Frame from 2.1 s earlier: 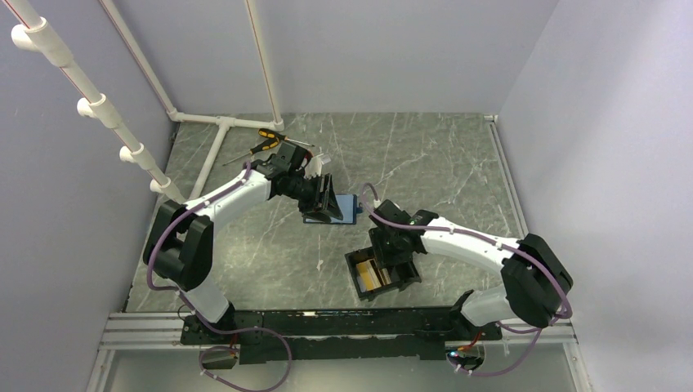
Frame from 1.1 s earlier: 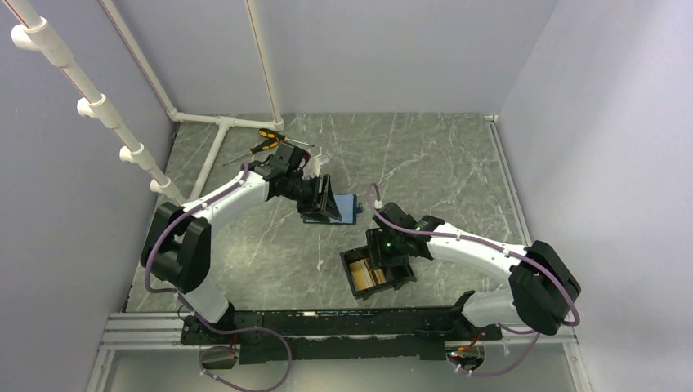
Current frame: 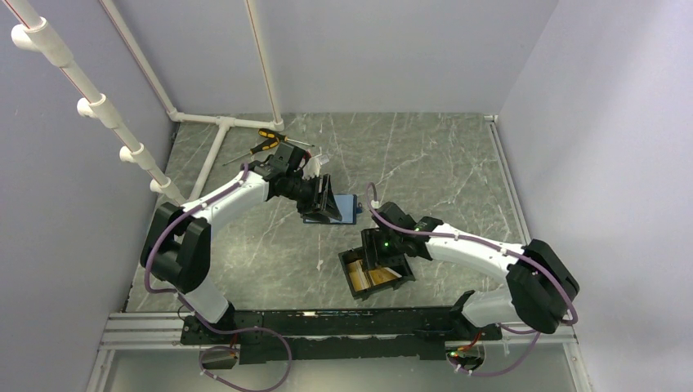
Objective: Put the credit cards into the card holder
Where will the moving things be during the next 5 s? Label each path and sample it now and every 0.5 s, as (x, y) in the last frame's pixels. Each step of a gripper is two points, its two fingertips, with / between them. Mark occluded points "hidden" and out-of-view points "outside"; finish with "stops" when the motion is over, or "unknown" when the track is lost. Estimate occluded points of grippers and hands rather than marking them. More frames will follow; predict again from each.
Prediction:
black tray: (376, 270) (376, 270) (376, 270) (376, 270) (376, 270) (376, 270) (378, 268) (381, 266) (380, 260) (378, 255) (378, 254)
robot's left gripper: (330, 221)/(341, 218) (329, 222)/(341, 219) (330, 222)/(341, 219) (332, 229)/(343, 225) (336, 251)/(349, 247) (337, 248)/(350, 244) (340, 259)/(352, 256) (348, 253)/(352, 253) (346, 241)/(350, 242) stops
robot's right gripper: (364, 268)/(380, 266) (364, 271)/(383, 268) (371, 276)/(387, 273) (365, 266)/(389, 261) (365, 265)/(375, 262) (366, 262)/(366, 262) (371, 260)/(379, 258) (374, 261)/(386, 259) (368, 268)/(393, 263) (364, 263)/(390, 259) (366, 257)/(375, 256)

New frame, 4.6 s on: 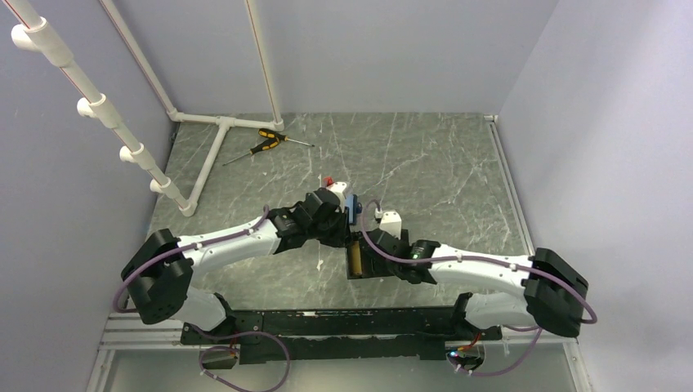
robot's right gripper: (364, 264)/(390, 260) (367, 256)/(371, 255) (361, 257)/(384, 255) (368, 252)/(371, 252) (369, 261)/(385, 258) (375, 262)/(388, 261) (383, 261)/(390, 260) (388, 260)/(394, 260) (397, 258)/(401, 259) (405, 250)/(405, 250) (395, 245)/(396, 245)

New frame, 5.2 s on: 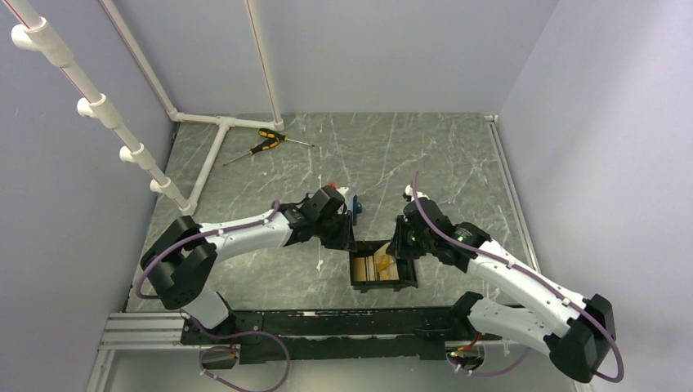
robot's left gripper: (352, 248)/(356, 248) (352, 249)/(356, 249) (335, 235)/(360, 240) (357, 228)/(372, 252) (373, 234)/(385, 261) (374, 242)/(384, 269) (372, 242)/(386, 267) (376, 250)/(383, 266) (372, 252)/(379, 268) stops

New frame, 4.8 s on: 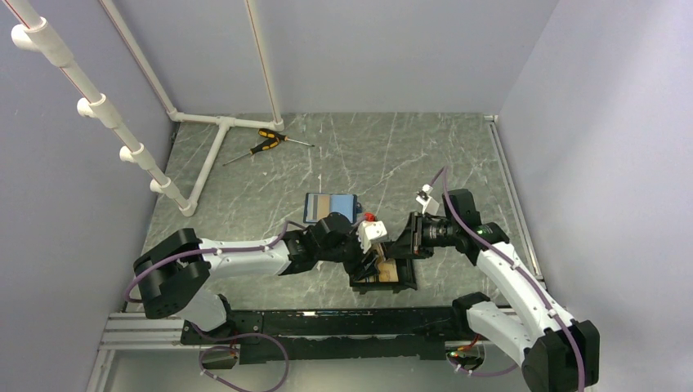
black credit card: hidden hidden hidden (386, 251) (373, 240) (350, 259) (338, 229) (330, 211) (327, 207) (327, 202) (336, 178)
gold credit card: (378, 254) (378, 256) (376, 262) (373, 269) stops
robot's left gripper: (373, 255)/(379, 271) (374, 256)/(380, 272) (373, 257)/(379, 272) (374, 249)/(385, 274) (369, 216)/(376, 229) (358, 243)/(358, 244) (334, 205)/(334, 205) (328, 192)/(328, 192) (324, 189)/(324, 189) (323, 188)/(323, 188) (291, 190)/(309, 181)
robot's right gripper: (387, 252)/(390, 253) (387, 253)/(388, 254) (388, 256)/(388, 256) (400, 252)/(400, 252) (386, 234)/(386, 234) (366, 249)/(366, 249) (349, 232)/(354, 232) (340, 217)/(343, 217) (338, 210)/(341, 210) (333, 210)/(333, 210) (341, 183)/(341, 183)

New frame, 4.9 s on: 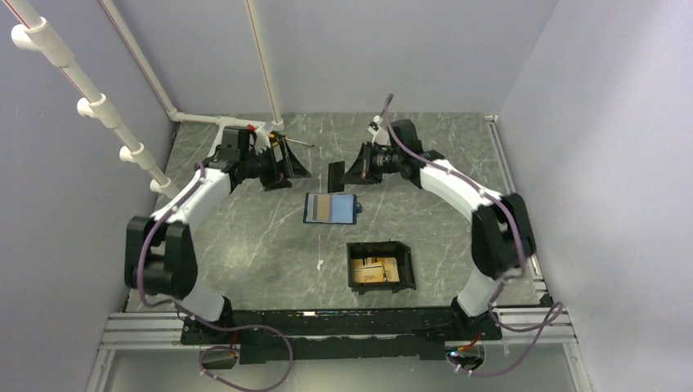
black credit card: (336, 177) (337, 190) (338, 203) (339, 209) stops
robot's left gripper: (292, 184)/(310, 175) (296, 212)/(314, 205) (304, 212)/(317, 208) stops
robot's right gripper: (341, 181)/(341, 181) (342, 206)/(342, 206) (345, 209)/(345, 209) (345, 209)/(345, 209) (346, 211)/(346, 211) (346, 209)/(346, 209) (345, 208)/(345, 208) (344, 211)/(344, 211) (341, 209)/(342, 209) (346, 214)/(346, 214) (346, 215)/(346, 215)

